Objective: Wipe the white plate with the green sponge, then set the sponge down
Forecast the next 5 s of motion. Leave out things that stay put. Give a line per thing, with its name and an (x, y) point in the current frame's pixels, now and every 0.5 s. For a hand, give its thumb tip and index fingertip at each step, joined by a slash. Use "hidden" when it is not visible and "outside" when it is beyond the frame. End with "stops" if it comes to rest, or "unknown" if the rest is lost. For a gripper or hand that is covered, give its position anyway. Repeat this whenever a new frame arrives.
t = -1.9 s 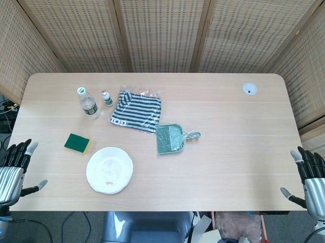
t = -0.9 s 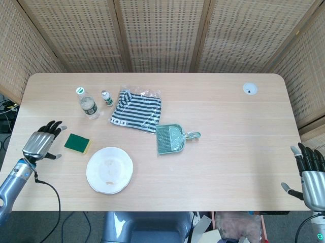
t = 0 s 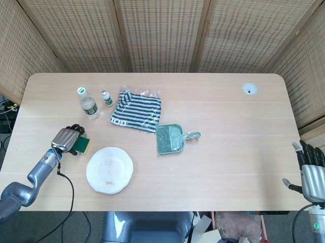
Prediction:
green and yellow sponge: (78, 144) (77, 141) (86, 151) (95, 161) (102, 170) (104, 173) (105, 168) (106, 172) (107, 170) (107, 170) (109, 177)
left robot hand: (79, 154)/(85, 134) (79, 150)/(84, 131) (85, 159)/(97, 145) (97, 172)/(109, 166) (105, 181)/(117, 181) (107, 184)/(118, 184) (108, 179)/(120, 179) (110, 183)/(122, 182) (110, 181)/(122, 179) (110, 181)/(122, 178) (108, 186)/(123, 178)

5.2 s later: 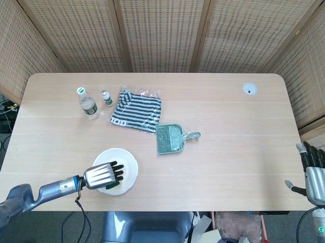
green and yellow sponge: (110, 179) (110, 183) (110, 184) (111, 183) (112, 182) (116, 180) (117, 182) (118, 178) (119, 178) (118, 174) (114, 174)
left robot hand: (108, 188)/(123, 178) (105, 192)/(122, 180) (106, 192)/(123, 179) (106, 191)/(123, 178) (108, 190)/(124, 177) (111, 188)/(127, 175) (112, 190)/(128, 177) (114, 185)/(128, 172) (115, 185)/(129, 172) (113, 181)/(127, 169) (110, 182)/(126, 171)

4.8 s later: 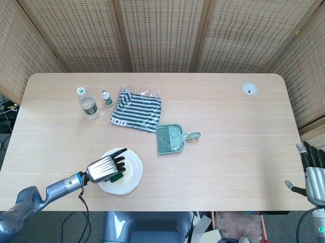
green and yellow sponge: (114, 174) (115, 176) (119, 178) (116, 180) (120, 180) (122, 179) (124, 176) (127, 176) (130, 179) (115, 160) (87, 144)
left robot hand: (109, 181)/(125, 170) (111, 184)/(128, 174) (116, 186)/(128, 173) (114, 189)/(122, 172) (118, 189)/(125, 172) (121, 189)/(127, 172) (123, 185)/(130, 169) (126, 185)/(132, 169) (130, 188)/(136, 171) (115, 170)/(121, 152) (89, 153)/(93, 136)

